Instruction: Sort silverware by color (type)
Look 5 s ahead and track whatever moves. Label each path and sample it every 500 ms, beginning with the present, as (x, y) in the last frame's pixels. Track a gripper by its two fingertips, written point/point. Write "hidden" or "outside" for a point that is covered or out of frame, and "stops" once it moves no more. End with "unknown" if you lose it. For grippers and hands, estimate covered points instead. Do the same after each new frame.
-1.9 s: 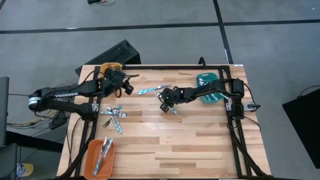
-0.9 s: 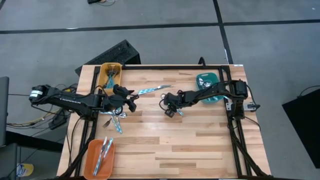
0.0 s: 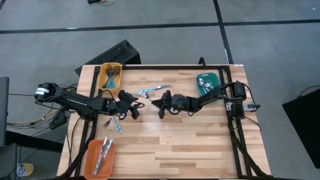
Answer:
spoon with blue patterned handle: (153, 102) (151, 114) (151, 114) (151, 114) (147, 113) (142, 110) hidden (123, 101) (134, 102) (148, 106) (163, 102)
robot's left gripper: (139, 99)/(141, 103) (146, 104)/(147, 109) (150, 109)/(150, 115) (149, 115)/(149, 115) (148, 111)/(148, 111) (143, 107)/(143, 107) (129, 108)/(129, 109) (124, 103)/(124, 103) (142, 103)/(142, 103) (151, 103)/(151, 103) (152, 102)/(152, 102)
robot's right gripper: (152, 102)/(152, 102) (151, 115)/(151, 114) (151, 115)/(151, 115) (151, 115)/(151, 114) (150, 113)/(150, 112) (151, 110)/(151, 109) (152, 112)/(152, 112) (152, 110)/(152, 109) (153, 111)/(153, 110) (150, 114)/(150, 106) (151, 108)/(152, 107)

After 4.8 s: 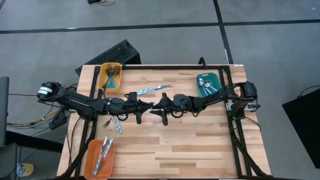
spoon with blue patterned handle: (152, 107) (178, 95) (205, 82) (210, 87) stops
knife with blue patterned handle: (154, 89) (154, 89) (154, 89) (154, 89) (154, 89) (154, 89) (154, 89) (154, 89) (154, 89) (159, 101) (163, 114)
knife with blue patterned handle: (154, 90) (154, 90) (154, 90) (154, 90) (154, 90) (154, 90) (154, 90) (154, 90) (155, 90) (160, 102) (164, 116)
robot's left gripper: (153, 105)/(153, 105) (145, 95)/(146, 97) (139, 93)/(141, 96) (137, 92)/(140, 94) (135, 93)/(138, 95) (135, 94)/(138, 97) (134, 95)/(136, 98) (141, 87)/(144, 89) (146, 88)/(148, 92) (148, 99)/(149, 101) (158, 118)/(159, 120)
robot's right gripper: (150, 111)/(150, 108) (165, 96)/(166, 95) (207, 83)/(208, 83) (214, 89)/(216, 87) (200, 86)/(205, 83) (162, 94)/(164, 90) (158, 93)/(158, 88) (171, 93)/(173, 88) (179, 100)/(180, 95) (180, 103)/(182, 98) (173, 115)/(174, 109)

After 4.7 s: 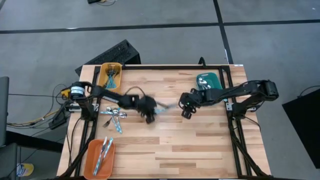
knife with blue patterned handle: (162, 109) (163, 118) (163, 119) (162, 116) (159, 116) (155, 116) (131, 120) (128, 130) (123, 127) (138, 133) (143, 134)
knife with blue patterned handle: (162, 110) (165, 120) (166, 124) stops
robot's left gripper: (153, 109)/(154, 111) (159, 118)/(159, 121) (159, 115)/(160, 122) (158, 111)/(159, 118) (159, 110)/(159, 114) (161, 110)/(161, 112) (134, 121)/(135, 121) (123, 132)/(123, 132) (120, 132)/(120, 132) (133, 137)/(133, 137) (137, 139)/(137, 139)
robot's right gripper: (182, 107)/(184, 102) (170, 118)/(170, 112) (167, 120)/(168, 114) (169, 115)/(169, 112) (166, 114)/(166, 113) (165, 115)/(165, 114) (161, 109)/(162, 105) (162, 111)/(163, 106) (155, 123)/(154, 117) (156, 128)/(153, 121) (154, 133)/(153, 129)

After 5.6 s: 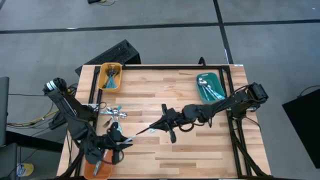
knife with blue patterned handle: (136, 135) (117, 138) (113, 145) (109, 148) (107, 151) stops
robot's left gripper: (134, 142)/(134, 144) (116, 135)/(117, 143) (111, 139)/(112, 147) (111, 140)/(112, 147) (113, 138)/(114, 145) (115, 144)/(115, 152) (119, 143)/(120, 149) (110, 133)/(110, 133) (119, 128)/(120, 129) (133, 130)/(134, 131) (147, 118)/(149, 123)
robot's right gripper: (150, 126)/(150, 126) (129, 131)/(129, 131) (123, 137)/(123, 137) (119, 142)/(119, 141) (118, 134)/(118, 125) (133, 131)/(133, 122) (135, 135)/(135, 128) (139, 141)/(139, 137) (152, 126)/(151, 121) (165, 124)/(165, 120) (171, 128)/(170, 121)

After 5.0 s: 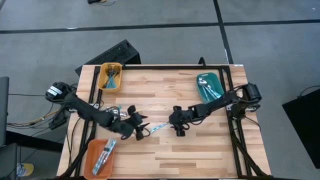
knife with blue patterned handle: (165, 124) (165, 124) (165, 124) (166, 123) (162, 115) (148, 109) (132, 125) (123, 140) (123, 134) (129, 127) (136, 120)
robot's left gripper: (147, 118)/(149, 123) (159, 117)/(160, 122) (164, 122)/(165, 128) (164, 123)/(164, 124) (161, 117)/(161, 118) (146, 110)/(147, 110) (130, 122)/(131, 122) (114, 148)/(114, 149) (120, 131)/(120, 131) (131, 123)/(131, 123) (132, 123)/(132, 123)
robot's right gripper: (171, 128)/(170, 121) (173, 117)/(174, 112) (175, 115)/(177, 109) (176, 115)/(177, 109) (177, 115)/(179, 110) (177, 114)/(179, 109) (174, 115)/(177, 110) (172, 116)/(175, 111) (157, 126)/(158, 121) (142, 128)/(143, 123) (139, 123)/(140, 119)

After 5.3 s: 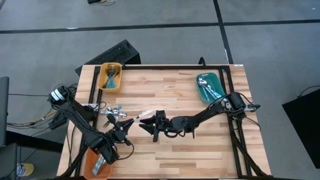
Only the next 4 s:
knife with blue patterned handle: (139, 116) (139, 116) (135, 123) (125, 132) (118, 140) (115, 145) (111, 150) stops
robot's left gripper: (133, 119)/(133, 120) (133, 119)/(133, 120) (133, 121)/(135, 124) (120, 123)/(122, 130) (113, 107)/(114, 113) (115, 100)/(117, 105) (115, 102)/(117, 106) (120, 109)/(122, 113) (122, 111)/(123, 114)
robot's right gripper: (139, 125)/(140, 121) (140, 117)/(142, 113) (136, 117)/(136, 117) (128, 121)/(128, 121) (115, 137)/(115, 137) (112, 139)/(112, 136) (116, 135)/(117, 126) (143, 128)/(144, 120) (152, 128)/(153, 122)

